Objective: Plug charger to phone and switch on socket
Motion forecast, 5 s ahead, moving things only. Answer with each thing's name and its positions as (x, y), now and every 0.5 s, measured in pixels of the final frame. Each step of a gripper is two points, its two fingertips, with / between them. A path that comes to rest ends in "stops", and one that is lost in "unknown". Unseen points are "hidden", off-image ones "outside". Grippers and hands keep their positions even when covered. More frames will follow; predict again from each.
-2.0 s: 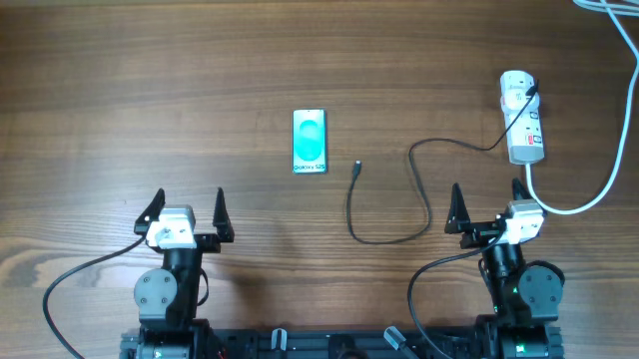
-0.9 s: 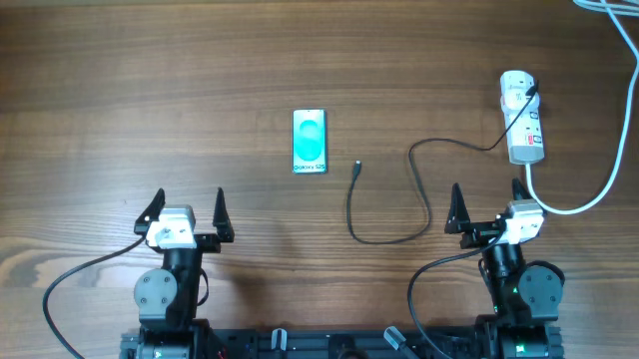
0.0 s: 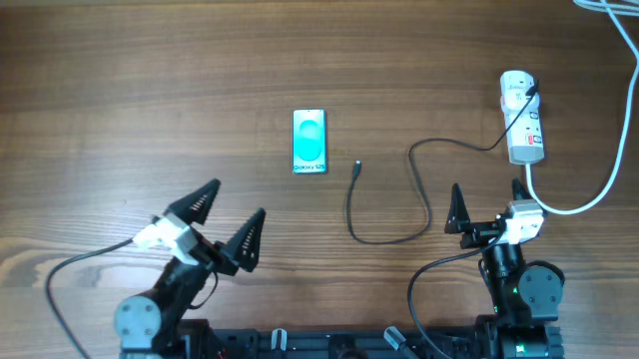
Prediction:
phone with turquoise screen: (310, 142) (310, 142) (310, 142) (310, 142) (310, 142) (310, 142) (310, 143) (310, 145) (310, 147) (313, 133) (320, 98)
robot's left gripper: (216, 179)/(260, 207) (233, 152)/(272, 147) (257, 139)/(309, 131) (271, 131)/(318, 122) (288, 135)/(332, 128) (283, 140)/(327, 135) (288, 139)/(331, 137) (290, 142)/(329, 141) (295, 147)/(326, 145) (304, 138)/(330, 122) (318, 107)/(324, 73)

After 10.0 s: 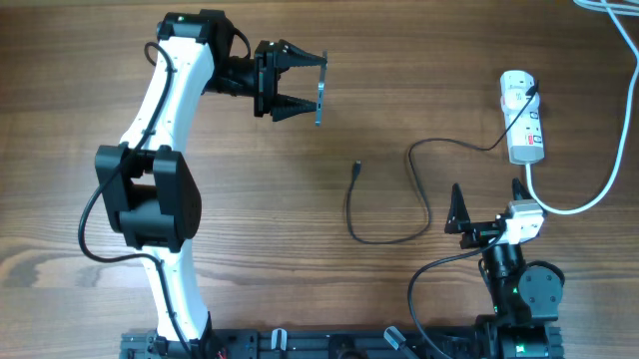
robot's right gripper: (456, 185)/(512, 180) (456, 185)/(512, 180) (456, 185)/(512, 180) (456, 185)/(512, 180) (457, 185)/(512, 180) (457, 185)/(512, 180) (457, 185)/(512, 180) (466, 179)/(468, 190) (453, 191)/(459, 182) (444, 176)/(481, 163) (414, 125)/(439, 139)

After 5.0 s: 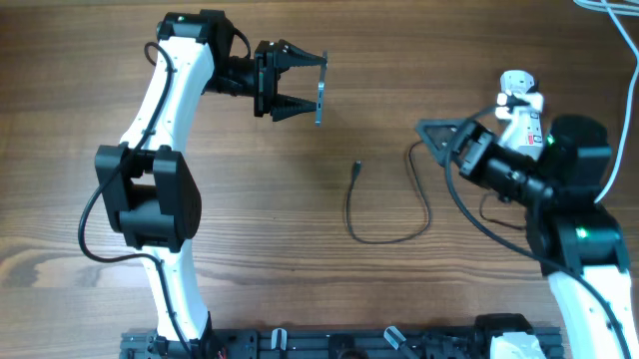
phone with turquoise screen: (321, 89) (321, 89) (321, 89) (321, 89) (315, 85) (302, 81) (307, 89) (311, 97) (315, 105) hidden hidden
robot's left gripper: (321, 102)/(323, 65) (320, 102)/(323, 65) (320, 102)/(323, 65) (320, 102)/(323, 65) (320, 102)/(322, 65) (302, 94)/(301, 56) (301, 94)/(301, 57) (309, 111)/(317, 77) (314, 119)/(325, 86) (319, 123)/(333, 91) (319, 123)/(333, 91)
robot's right gripper: (414, 125)/(439, 139) (370, 152)/(414, 166) (369, 150)/(413, 168) (362, 155)/(407, 171) (360, 157)/(405, 172) (349, 165)/(395, 175) (339, 164)/(387, 155) (294, 141)/(350, 134) (307, 123)/(352, 130) (311, 110)/(345, 119) (317, 112)/(339, 118)

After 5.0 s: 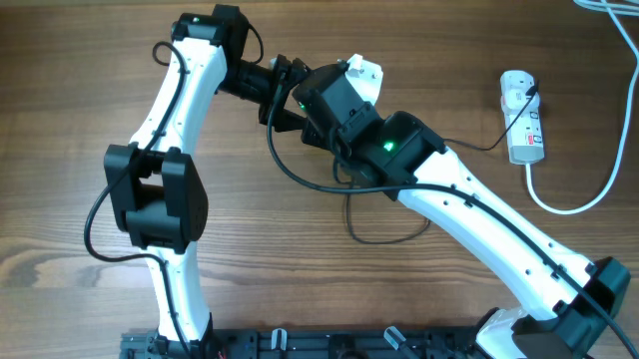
phone with turquoise screen: hidden hidden hidden hidden (330, 106) (339, 100) (339, 94) stops
robot's left gripper: (319, 123)/(333, 91) (320, 123)/(333, 91) (320, 125)/(333, 92) (318, 128)/(334, 88) (318, 130)/(337, 81) (322, 119)/(334, 82) (330, 107)/(337, 70) (333, 99)/(337, 76) (337, 99)/(340, 78) (337, 96)/(340, 81) (339, 88)/(339, 87)
robot's right gripper: (317, 112)/(339, 118) (322, 111)/(336, 116) (325, 112)/(333, 115) (329, 113)/(330, 114) (347, 103)/(348, 104) (348, 100)/(348, 101) (346, 93)/(346, 94) (344, 90)/(344, 91) (344, 90)/(344, 91) (344, 91)/(344, 92) (345, 83)/(344, 97)

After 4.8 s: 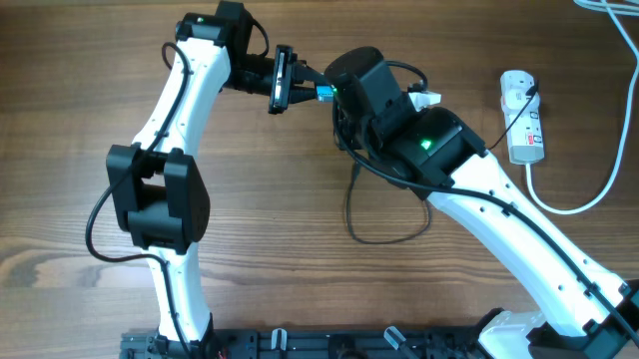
phone with turquoise screen: (339, 92) (336, 93) (321, 89) (306, 86) (290, 84) (270, 94) (254, 104) (250, 107) stops
robot's left gripper: (338, 92)/(339, 84) (336, 93)/(336, 92) (296, 103)/(296, 102) (293, 108)/(293, 108) (289, 91)/(290, 91) (271, 97)/(272, 97) (248, 105)/(249, 105) (248, 107)/(248, 107) stops
robot's right gripper: (344, 91)/(344, 93) (343, 65)/(348, 123) (341, 119)/(393, 142) (340, 145)/(393, 160) (341, 148)/(394, 160) (331, 159)/(381, 167) (331, 166)/(375, 175) (343, 166)/(371, 173) (343, 171)/(367, 177) (342, 170)/(366, 176) (345, 176)/(365, 180)

